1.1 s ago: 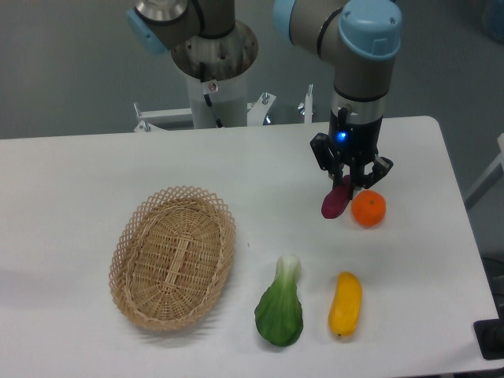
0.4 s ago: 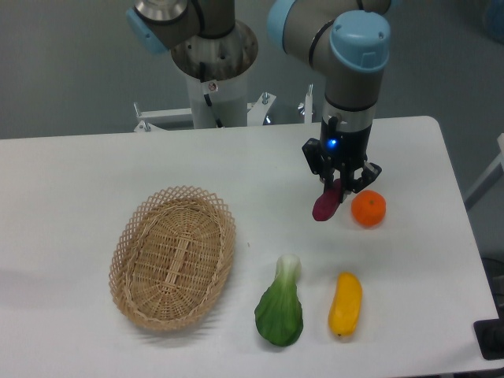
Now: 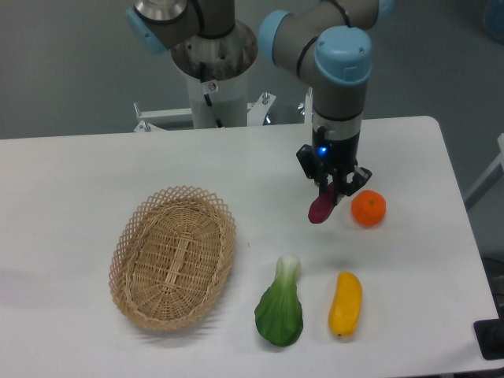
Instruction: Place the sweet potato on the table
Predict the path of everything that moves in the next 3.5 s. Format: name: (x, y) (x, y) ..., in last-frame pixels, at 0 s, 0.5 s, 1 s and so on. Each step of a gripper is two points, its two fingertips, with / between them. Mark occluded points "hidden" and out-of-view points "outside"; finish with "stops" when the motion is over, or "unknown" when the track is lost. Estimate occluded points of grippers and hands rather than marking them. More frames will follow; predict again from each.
purple sweet potato: (324, 202) (310, 207) (308, 221) (319, 242) (324, 246) stops
gripper: (334, 200)/(326, 197) (317, 203)/(311, 200) (316, 216)/(309, 212) (328, 238)/(321, 235) (345, 246)/(308, 231) (363, 236)/(322, 225) (401, 222)/(355, 212) (437, 179)/(394, 160)

